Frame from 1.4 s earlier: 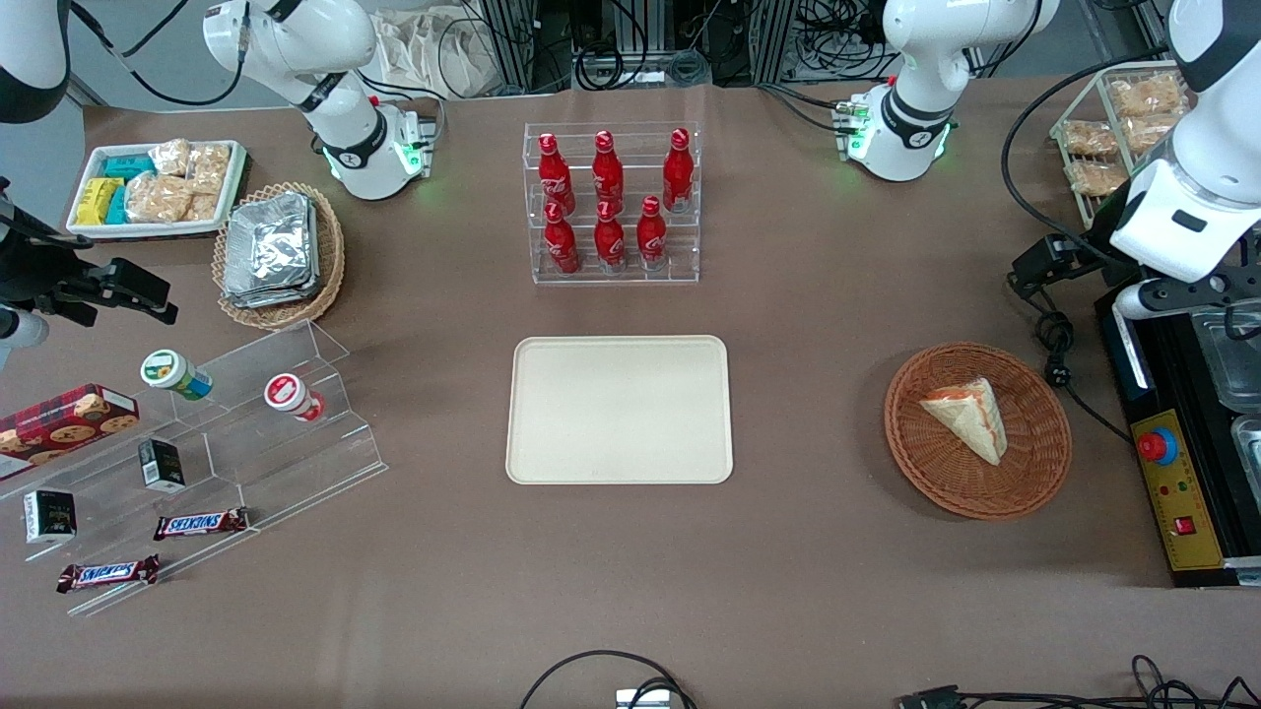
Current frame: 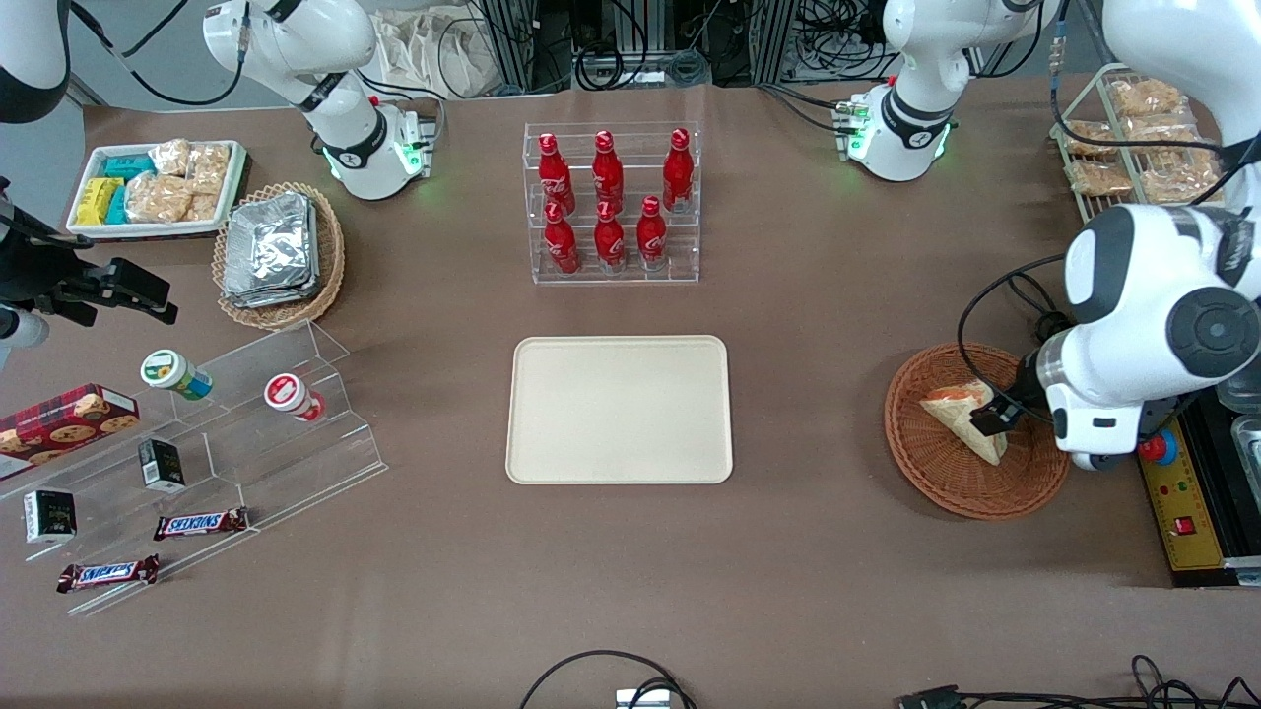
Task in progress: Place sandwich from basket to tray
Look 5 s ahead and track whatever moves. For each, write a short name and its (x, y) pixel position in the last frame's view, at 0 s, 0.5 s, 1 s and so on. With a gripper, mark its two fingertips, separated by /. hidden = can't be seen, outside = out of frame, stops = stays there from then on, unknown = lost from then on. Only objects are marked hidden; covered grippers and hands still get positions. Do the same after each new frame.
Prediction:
triangular sandwich: (967, 418) (967, 418) (967, 418) (967, 418) (972, 418) (983, 418) (926, 410) (855, 404) (748, 433) (710, 445) (703, 435)
gripper: (979, 415)/(1023, 372) (968, 411)/(1007, 369) (959, 418)/(995, 377) (953, 425)/(986, 386) (952, 419)/(967, 402) (976, 409)/(991, 396) (1026, 388)/(1042, 386) (853, 369)/(869, 370) (725, 395)/(739, 395) (704, 427)/(716, 427) (698, 410)/(710, 410)

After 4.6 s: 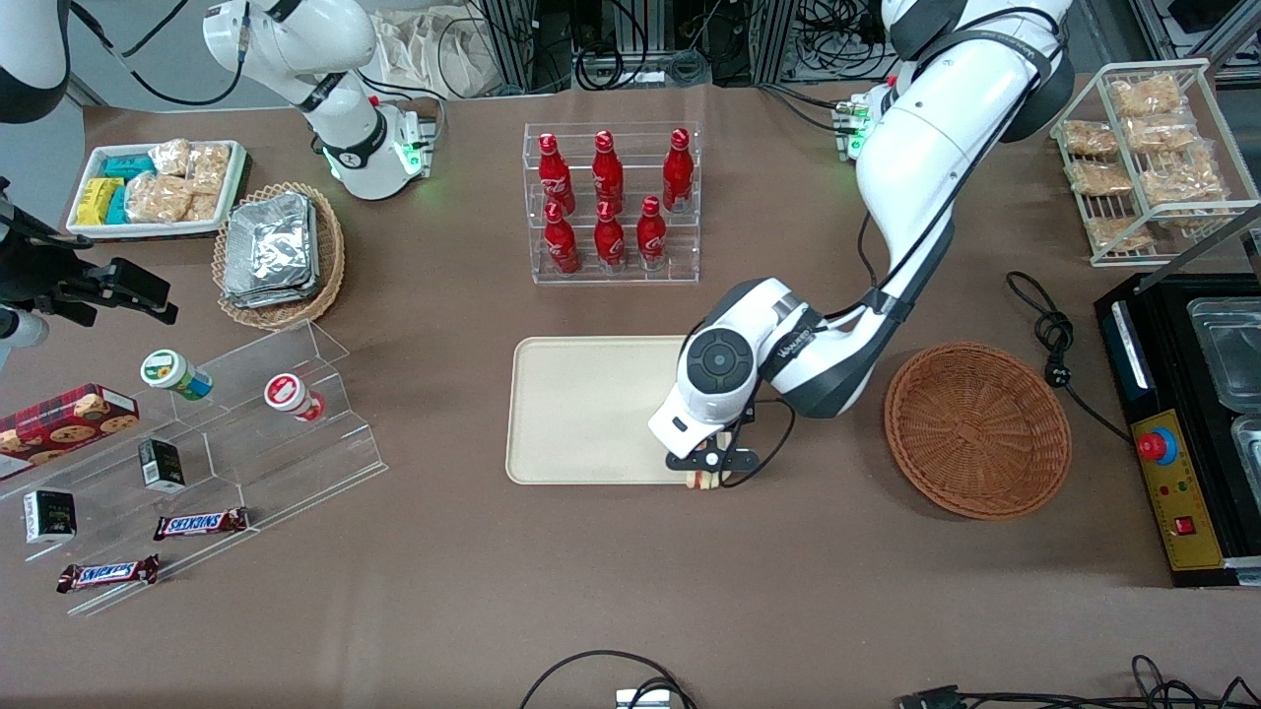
gripper: (700, 424)/(712, 423) (698, 408)/(709, 408) (684, 407)/(718, 407) (674, 408)/(726, 408) (710, 447)/(769, 445) (825, 448)/(894, 447) (976, 346)/(1052, 344) (998, 302)/(1078, 299) stops

